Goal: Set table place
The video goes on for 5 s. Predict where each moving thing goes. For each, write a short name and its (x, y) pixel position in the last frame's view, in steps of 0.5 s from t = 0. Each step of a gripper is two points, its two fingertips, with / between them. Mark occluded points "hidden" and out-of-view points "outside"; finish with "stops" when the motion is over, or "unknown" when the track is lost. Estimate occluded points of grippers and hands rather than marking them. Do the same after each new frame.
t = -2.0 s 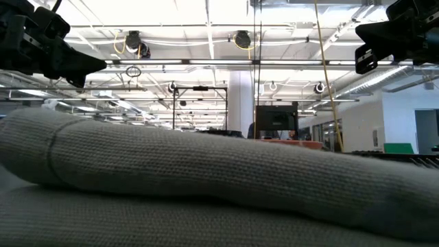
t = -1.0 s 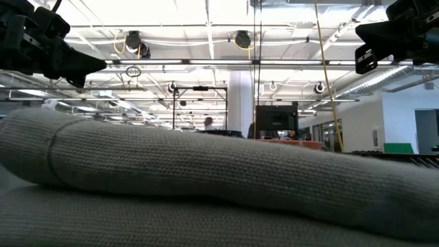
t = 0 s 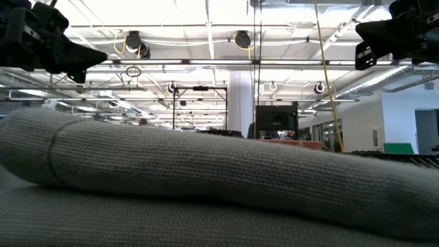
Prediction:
left gripper: (107, 56)/(107, 58) (106, 52)/(106, 54) (107, 52)/(107, 55) (108, 55)/(108, 58) (111, 57)/(111, 60) (119, 60)/(119, 63) (145, 65)/(145, 68) (183, 77)/(183, 79) (188, 79)/(188, 81) (193, 83)/(194, 84) (211, 102)/(213, 102)
right gripper: (356, 26)/(356, 29) (356, 27)/(356, 29) (343, 40)/(343, 43) (327, 49)/(327, 51) (319, 47)/(319, 50) stops

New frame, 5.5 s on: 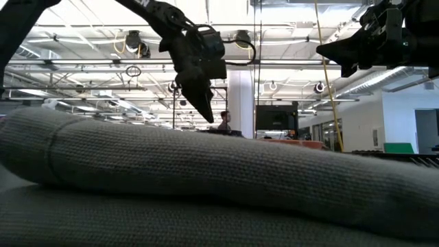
black bowl: (219, 145) (219, 145) (219, 145) (219, 145) (219, 145) (218, 145) (215, 141) (220, 121) (225, 101) (233, 80) (228, 100)
left gripper: (211, 122)/(213, 121) (211, 122)/(213, 122) (209, 138)/(213, 138) (208, 143)/(213, 143) (207, 147)/(213, 146) (208, 149)/(214, 148) (208, 143)/(210, 142) (210, 119)/(212, 118) (212, 95)/(214, 94) (211, 75)/(215, 73) (202, 96)/(205, 95)

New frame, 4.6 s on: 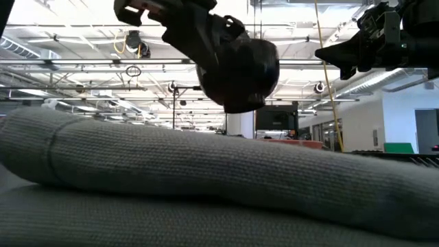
black bowl: (237, 74) (226, 106) (225, 110) (224, 114) (221, 120) (216, 128) (218, 133) (221, 136) stops
left gripper: (215, 69)/(218, 67) (198, 103)/(202, 102) (198, 108)/(202, 107) (198, 113)/(202, 112) (194, 120)/(199, 119) (189, 128)/(194, 127) (190, 131)/(196, 129) (193, 131)/(207, 128) (197, 100)/(219, 101) (167, 76)/(187, 80) (206, 15)/(209, 16)

